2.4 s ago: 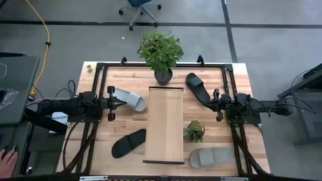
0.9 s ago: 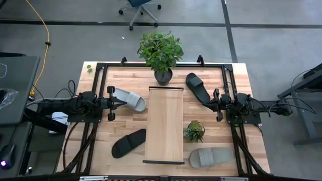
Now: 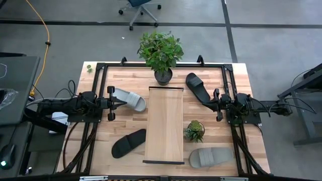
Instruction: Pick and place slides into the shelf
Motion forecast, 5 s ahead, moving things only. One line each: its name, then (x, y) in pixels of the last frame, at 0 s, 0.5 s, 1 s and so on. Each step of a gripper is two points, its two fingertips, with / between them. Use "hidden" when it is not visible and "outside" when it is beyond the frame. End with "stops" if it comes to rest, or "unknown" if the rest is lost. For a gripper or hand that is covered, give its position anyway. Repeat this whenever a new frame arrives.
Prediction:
robot's left gripper: (127, 103)/(127, 103) (127, 103)/(127, 103) (127, 103)/(127, 104) (127, 104)/(127, 104) (127, 103)/(127, 103) (127, 103)/(127, 103) (127, 101)/(127, 101) stops
robot's right gripper: (202, 104)/(202, 104) (202, 104)/(202, 104) (202, 104)/(202, 104) (202, 100)/(202, 100) (204, 95)/(204, 95) (214, 80)/(214, 80) (223, 73)/(223, 73) (229, 58)/(229, 58) (233, 60)/(233, 60) (229, 60)/(229, 60) (223, 56)/(223, 56)

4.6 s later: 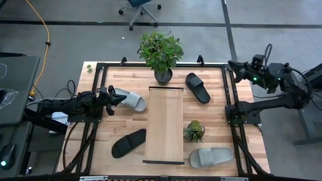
robot's right gripper: (226, 62)/(226, 62) (225, 54)/(225, 54) (223, 56)/(223, 56) (215, 65)/(215, 65) (208, 81)/(208, 81) (199, 86)/(199, 86) (199, 83)/(201, 85) (197, 83)/(200, 85) (193, 82)/(196, 85) (192, 80)/(195, 83) (193, 80)/(195, 82)

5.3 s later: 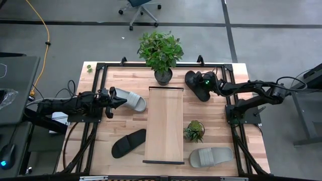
black slide sandal: (197, 86) (201, 83) (205, 80) (208, 78) (204, 86) (200, 94) (201, 99) (203, 104) (202, 109) (191, 123) (183, 135)
robot's right gripper: (193, 79)/(194, 80) (195, 77)/(195, 77) (202, 73)/(202, 73) (207, 71)/(207, 71) (206, 76)/(206, 76) (196, 90)/(196, 90) (191, 103)/(191, 103) (196, 103)/(196, 103) (197, 105)/(197, 105) (185, 122)/(185, 122) (174, 135)/(174, 135)

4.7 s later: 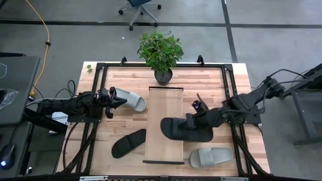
black slide sandal: (187, 130) (181, 139) (176, 138) (169, 143) (167, 147) (165, 150) stops
robot's left gripper: (127, 101)/(127, 101) (127, 103)/(127, 103) (127, 104)/(127, 104) (127, 104)/(127, 104) (127, 105)/(127, 105) (127, 106)/(127, 106) (127, 106)/(127, 106) (127, 106)/(127, 106) (127, 106)/(127, 106) (127, 106)/(127, 106) (126, 109)/(126, 109)
robot's right gripper: (179, 127)/(179, 127) (174, 138)/(174, 138) (169, 137)/(169, 137) (161, 142)/(161, 142) (159, 145)/(159, 145) (157, 149)/(157, 149) stops

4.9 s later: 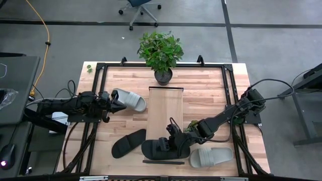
robot's left gripper: (126, 108)/(126, 108) (122, 106)/(122, 106) (128, 112)/(128, 112) (132, 130)/(132, 130) (136, 141)/(136, 141) (137, 142)/(137, 142) (143, 144)/(141, 146) (141, 147)/(140, 148) stops

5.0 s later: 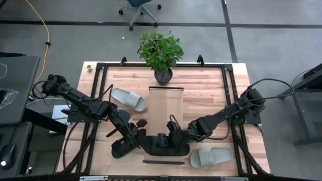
robot's right gripper: (157, 146)/(159, 146) (158, 146)/(160, 146) (158, 147)/(160, 147) (157, 150)/(160, 150) (161, 150)/(164, 149) (162, 151)/(165, 151) (165, 136)/(166, 136) (161, 128)/(161, 128) (160, 134)/(160, 134) (159, 137)/(159, 137) (159, 140)/(159, 140)

